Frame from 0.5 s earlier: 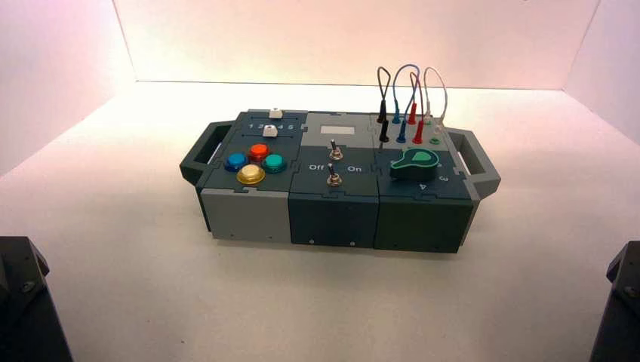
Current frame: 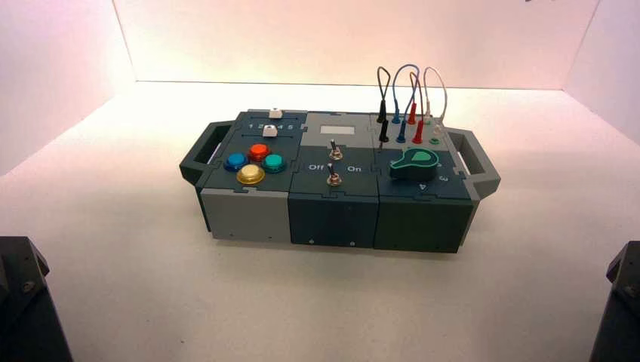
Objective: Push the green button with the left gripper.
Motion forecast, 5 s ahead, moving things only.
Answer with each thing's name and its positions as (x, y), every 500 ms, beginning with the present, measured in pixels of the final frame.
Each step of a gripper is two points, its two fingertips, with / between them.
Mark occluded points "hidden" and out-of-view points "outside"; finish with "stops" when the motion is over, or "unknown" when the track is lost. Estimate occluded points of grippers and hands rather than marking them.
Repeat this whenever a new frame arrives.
robot's left gripper: outside outside outside (156, 20)/(156, 20) (191, 26)/(191, 26) (215, 48)/(215, 48) (245, 76)/(245, 76) (255, 99)/(255, 99) (260, 124)/(260, 124) (273, 136)/(273, 136) (275, 150)/(275, 150)
robot's right gripper: outside outside outside outside (492, 16)/(526, 13) (475, 16)/(503, 22) (470, 11)/(498, 22) (467, 13)/(495, 25) (467, 11)/(495, 24) (467, 6)/(495, 19) (466, 2)/(494, 15)

